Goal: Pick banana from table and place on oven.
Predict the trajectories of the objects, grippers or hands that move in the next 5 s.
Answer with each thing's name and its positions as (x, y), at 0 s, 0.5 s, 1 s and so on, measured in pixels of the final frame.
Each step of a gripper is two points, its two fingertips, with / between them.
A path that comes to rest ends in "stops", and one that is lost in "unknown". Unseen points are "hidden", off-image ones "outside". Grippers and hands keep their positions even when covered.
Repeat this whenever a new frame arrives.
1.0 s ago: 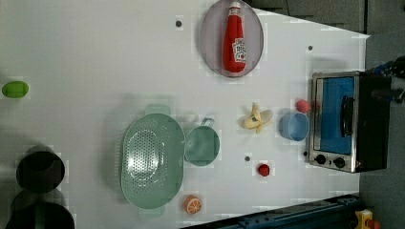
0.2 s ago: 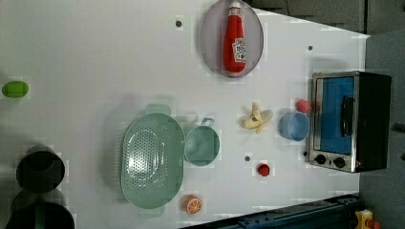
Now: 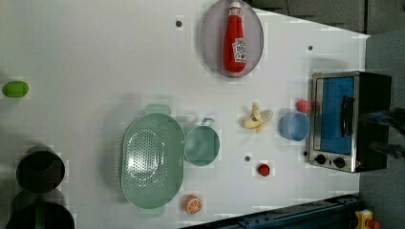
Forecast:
peeled toy banana: (257, 119) (257, 119) (257, 119) (257, 120) (263, 119) (266, 118) (307, 111) (389, 109) (394, 104) (393, 118) (395, 133)
black robot gripper: (359, 116)/(370, 146) (295, 113)/(310, 136) (272, 110)/(286, 130) (250, 122)/(265, 140) (255, 118)/(263, 129) (258, 119)/(264, 127) (299, 113)/(303, 118) (388, 108)/(391, 112) (391, 101)/(398, 113) (388, 117)/(396, 125) (393, 125)/(402, 137)

